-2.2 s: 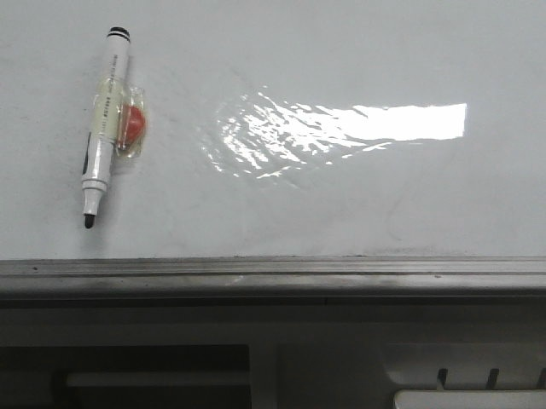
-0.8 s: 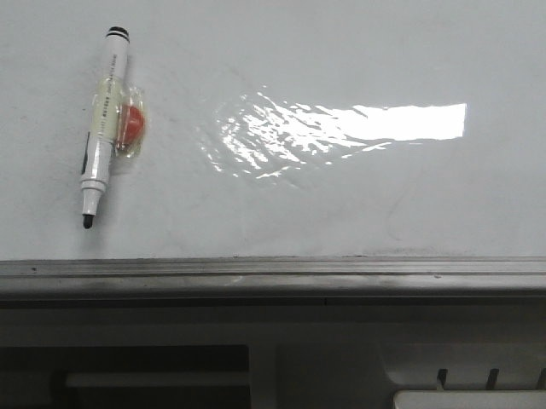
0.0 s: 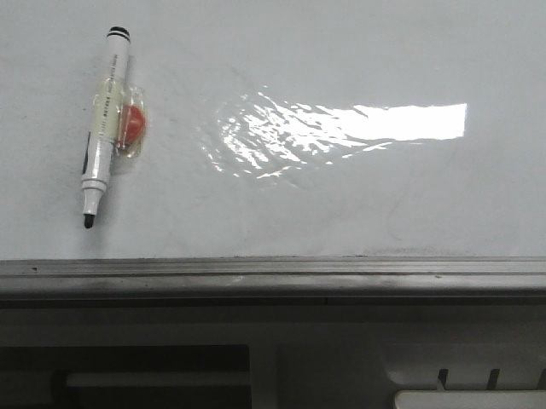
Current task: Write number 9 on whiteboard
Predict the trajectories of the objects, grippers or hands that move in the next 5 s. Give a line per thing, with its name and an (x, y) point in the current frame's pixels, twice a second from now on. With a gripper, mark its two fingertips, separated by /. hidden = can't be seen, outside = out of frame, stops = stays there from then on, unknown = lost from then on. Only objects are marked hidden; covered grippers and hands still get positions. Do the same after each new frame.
white marker with taped red magnet: (106, 126) (106, 126) (106, 126) (106, 126) (106, 126) (107, 125) (113, 122) (128, 112) (143, 102) (168, 85) (231, 43)
left gripper: outside outside outside outside outside (114, 161)/(76, 154) (121, 163)/(92, 157) (136, 167)/(104, 147) (152, 172)/(117, 137) (164, 176)/(126, 130) outside

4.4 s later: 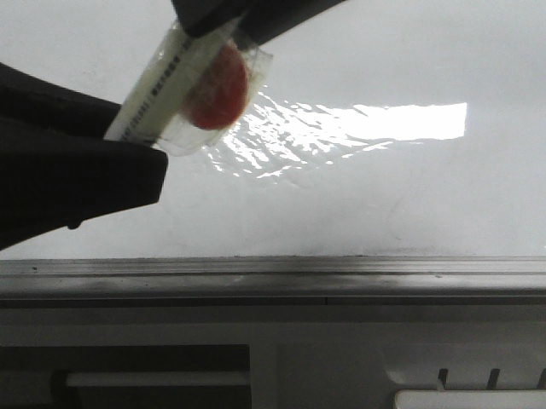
white marker with taped red magnet: (155, 94) (218, 51) (281, 9) (271, 18) (309, 5) (314, 30) (308, 111) (201, 98) (152, 95) (69, 91) (77, 122)
left gripper: (164, 176)/(126, 130) outside outside outside outside outside outside (130, 158)/(89, 119) (179, 191)/(132, 152) (100, 164)/(55, 153) (112, 178)/(66, 156)
right gripper: (188, 27)/(251, 38) outside outside (252, 0)/(282, 3) outside outside (296, 68)/(342, 67) (187, 37)/(250, 40) (146, 28)/(225, 37) (100, 15)/(240, 55) (109, 30)/(247, 66)

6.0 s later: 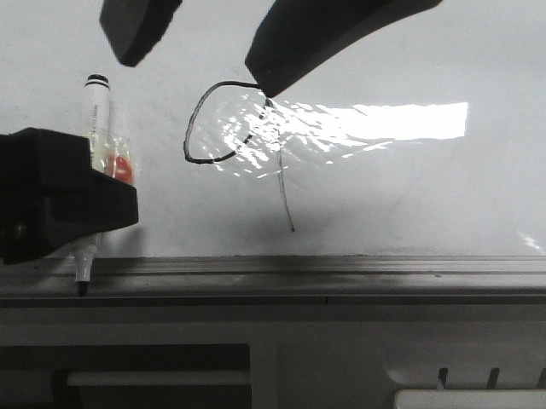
left gripper: (136, 206)/(88, 160) (45, 73)/(16, 102) outside outside outside outside outside outside outside outside outside
right gripper: (126, 60)/(263, 88) (216, 1)/(232, 6) (420, 0)/(503, 11) outside outside outside outside outside outside outside outside

